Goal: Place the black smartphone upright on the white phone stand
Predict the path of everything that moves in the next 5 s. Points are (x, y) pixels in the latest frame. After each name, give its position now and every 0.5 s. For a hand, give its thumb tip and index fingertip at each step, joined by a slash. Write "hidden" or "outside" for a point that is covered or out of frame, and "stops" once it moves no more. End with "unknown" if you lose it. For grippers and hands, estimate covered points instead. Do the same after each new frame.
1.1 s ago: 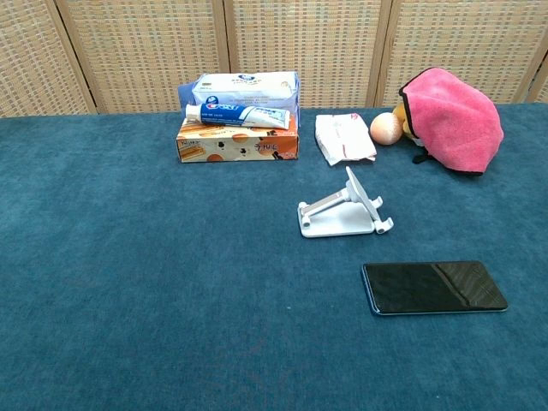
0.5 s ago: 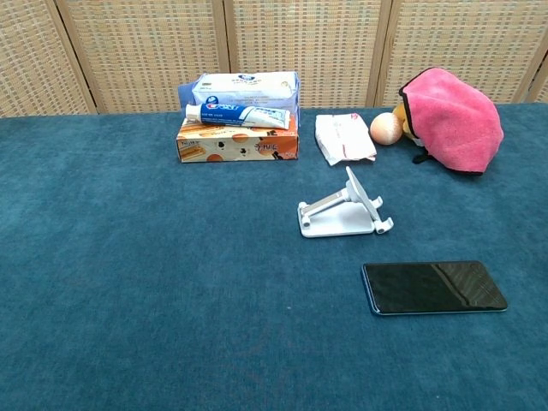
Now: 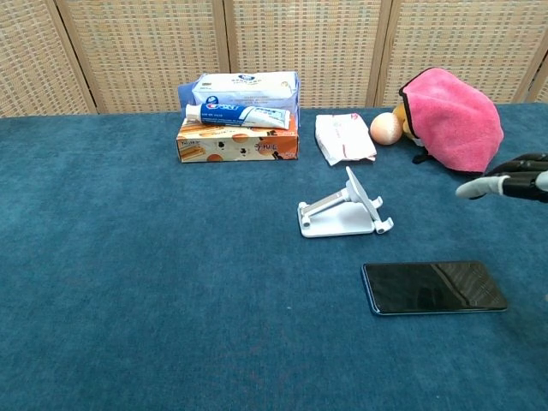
black smartphone: (433, 287) (433, 287) (433, 287) (433, 287) (431, 286) (427, 285) (423, 231) (422, 149) (396, 122) (359, 146) (354, 156)
five-fingered robot hand: (546, 298)/(457, 193) (461, 322)/(395, 235) (435, 319)/(379, 242) (423, 322)/(374, 250) (418, 320)/(372, 252) (414, 317)/(372, 254) (412, 254)/(377, 192) (411, 157)/(387, 102) (388, 124)/(371, 76) (353, 151)/(335, 101) (349, 161)/(331, 112)

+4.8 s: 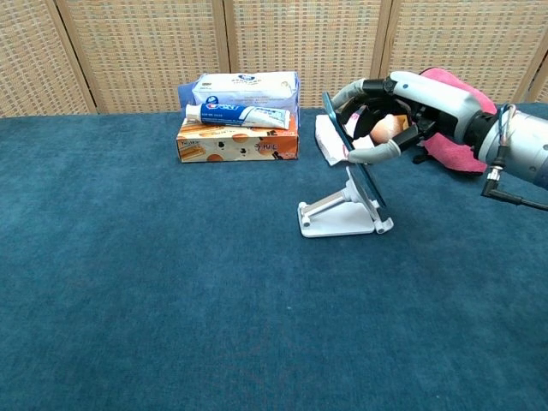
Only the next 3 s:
black smartphone: (355, 151) (354, 164) (356, 168) (358, 174) stops
five-fingered robot hand: (349, 157)/(331, 107) (348, 168)/(330, 119) (350, 173)/(333, 126) (353, 180)/(336, 132) (357, 184)/(335, 127) (376, 166)/(352, 101) (475, 166)/(441, 73)

